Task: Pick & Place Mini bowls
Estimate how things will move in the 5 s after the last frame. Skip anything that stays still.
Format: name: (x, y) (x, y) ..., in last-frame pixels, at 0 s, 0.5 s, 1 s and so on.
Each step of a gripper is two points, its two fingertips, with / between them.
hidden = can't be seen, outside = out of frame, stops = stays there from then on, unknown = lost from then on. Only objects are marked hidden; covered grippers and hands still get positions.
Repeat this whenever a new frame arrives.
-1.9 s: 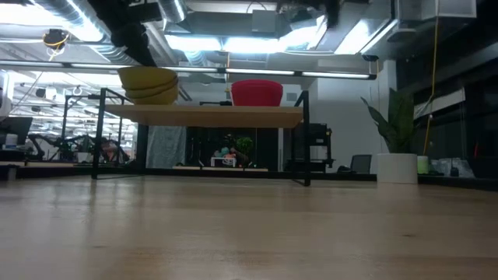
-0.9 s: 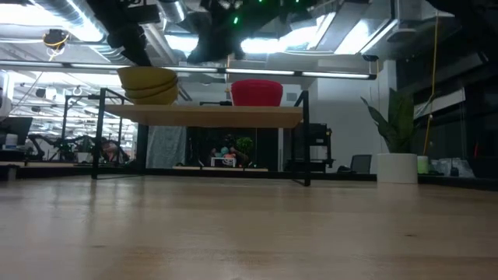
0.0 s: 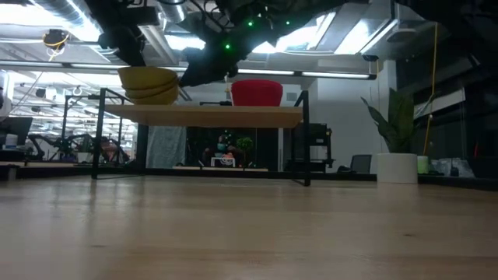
robot's left gripper: (149, 78)/(149, 78) (150, 84)/(150, 84) (151, 86)/(151, 86) (165, 92)/(165, 92) (169, 91)/(169, 91) (173, 81)/(173, 81) (178, 86)/(178, 86) (177, 86)/(177, 86) (178, 86)/(178, 86) (174, 88)/(174, 88) (171, 84)/(171, 84)
robot's right gripper: (183, 82)/(194, 81) (178, 89)/(186, 86) (176, 90)/(183, 85) (172, 86)/(179, 80) (168, 77)/(176, 74) (166, 72)/(176, 72) (168, 67)/(178, 68) (170, 71)/(180, 71) (175, 85)/(184, 84) (177, 90)/(185, 87) (184, 92)/(191, 88)

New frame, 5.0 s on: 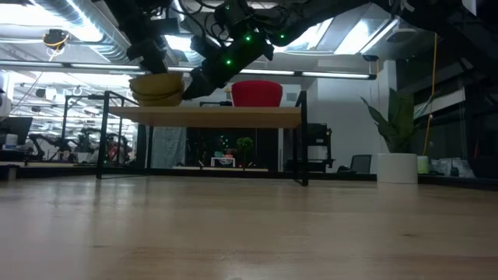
yellow mini bowl: (156, 85) (148, 82) (150, 83) (151, 84) (151, 84) (145, 82) (147, 81) (150, 80) (153, 81) stops
robot's left gripper: (171, 84)/(171, 84) (166, 86)/(166, 86) (166, 86)/(166, 86) (166, 86)/(166, 86) (166, 86)/(166, 86) (166, 86)/(166, 86) (170, 84)/(170, 84) (173, 82)/(173, 82) (172, 83)/(172, 83) (169, 75)/(169, 75) (162, 54)/(162, 54)
robot's right gripper: (184, 92)/(191, 88) (176, 89)/(182, 84) (178, 87)/(184, 82) (178, 96)/(188, 91) (172, 102)/(184, 91) (165, 96)/(177, 85) (160, 84)/(176, 82) (159, 83)/(178, 88) (162, 85)/(181, 90) (166, 81)/(185, 86) (174, 71)/(192, 77)

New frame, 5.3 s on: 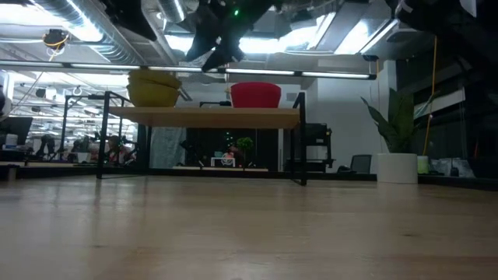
robot's left gripper: (157, 40)/(157, 40) (128, 26)/(128, 25) (97, 26)/(96, 25) (90, 15)/(89, 13) (123, 39)/(121, 37) (130, 56)/(129, 55) (128, 62)/(127, 60) stops
robot's right gripper: (188, 57)/(203, 66) (196, 38)/(209, 55) (189, 10)/(205, 41) (250, 37)/(243, 66) (295, 39)/(290, 71) (366, 64)/(349, 94) (394, 67)/(370, 101) (392, 102)/(379, 116) (392, 90)/(379, 105) stops

